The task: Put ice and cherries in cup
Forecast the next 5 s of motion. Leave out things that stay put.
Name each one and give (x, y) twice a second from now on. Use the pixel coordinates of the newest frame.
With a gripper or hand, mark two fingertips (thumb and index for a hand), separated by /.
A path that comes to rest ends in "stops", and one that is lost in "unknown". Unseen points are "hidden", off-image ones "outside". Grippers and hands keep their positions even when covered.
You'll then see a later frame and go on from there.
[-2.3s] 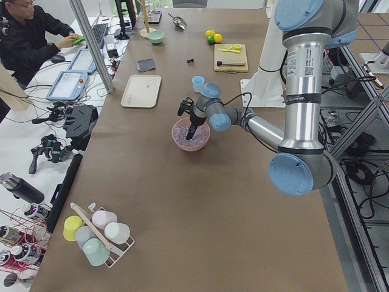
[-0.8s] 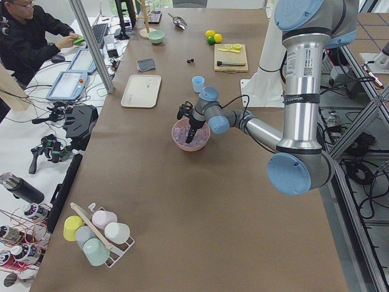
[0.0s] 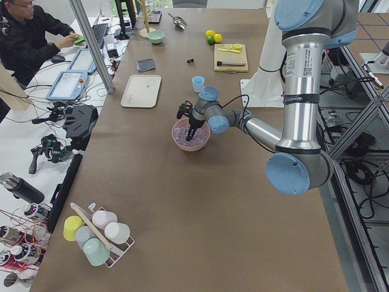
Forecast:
clear ice cube: (190, 141) (190, 141) (190, 141) (190, 140) (189, 138) (184, 130) (180, 116) (187, 102) (193, 88) (198, 77) hidden
robot's left gripper: (187, 141)/(190, 135) (187, 140)/(190, 135) (188, 141)/(190, 135) (189, 140)/(192, 135) (190, 139)/(191, 135) (183, 132)/(185, 129) (174, 109)/(176, 105) (182, 77)/(184, 73) (194, 74)/(196, 71) (197, 78)/(199, 75) (198, 79)/(201, 75)

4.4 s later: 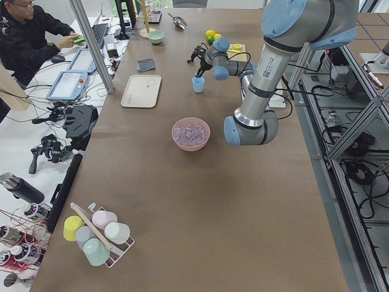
robot's left gripper: (197, 77)/(198, 74) (198, 79)/(200, 76) (195, 80)/(201, 70) (179, 85)/(184, 74) (156, 96)/(161, 84) (143, 124)/(147, 109) (146, 142)/(150, 125) (147, 144)/(151, 127) (147, 143)/(151, 125) stops
robot's right gripper: outside outside outside (190, 1)/outside (181, 20)/(181, 15) (185, 42)/(183, 37) (189, 58)/(187, 52) (190, 64)/(188, 58) (191, 63)/(190, 58) (192, 62)/(192, 61) (193, 59)/(193, 58)

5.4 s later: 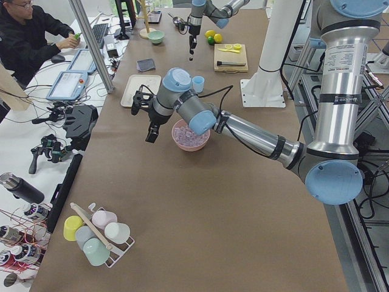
dark red cherries: (191, 57) (195, 64) (200, 71) (200, 73) (201, 75) hidden hidden hidden hidden hidden hidden
hand on the right: (74, 35)/(79, 37) (73, 34)/(79, 37) (72, 34)/(79, 37) (72, 34)/(79, 37) (72, 34)/(80, 37) (72, 34)/(80, 37) (72, 34)/(80, 36) (73, 34)/(80, 34) (74, 33)/(80, 31) (74, 33)/(80, 29) (74, 32)/(80, 28)
robot's left gripper: (148, 141)/(152, 123) (147, 140)/(151, 122) (148, 141)/(152, 123) (148, 142)/(152, 124) (148, 143)/(151, 124) (147, 144)/(151, 126) (152, 153)/(158, 135) (165, 179)/(172, 161) (167, 197)/(173, 177) (173, 206)/(177, 185) (178, 218)/(182, 195)
robot's right gripper: (192, 54)/(191, 54) (193, 59)/(193, 58) (200, 68)/(200, 67) (201, 72)/(201, 71) (200, 75)/(199, 74) (197, 76)/(196, 73) (190, 61)/(190, 57) (180, 32)/(182, 28) (183, 12)/(183, 6) (195, 4)/outside (200, 0)/outside

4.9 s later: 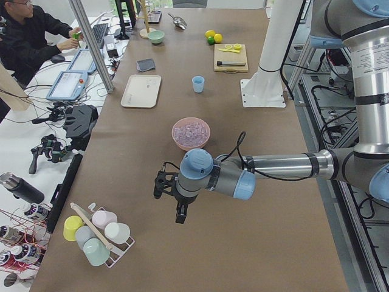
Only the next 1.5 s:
robot's left gripper: (178, 218)/(182, 195) (178, 212)/(181, 190) stops

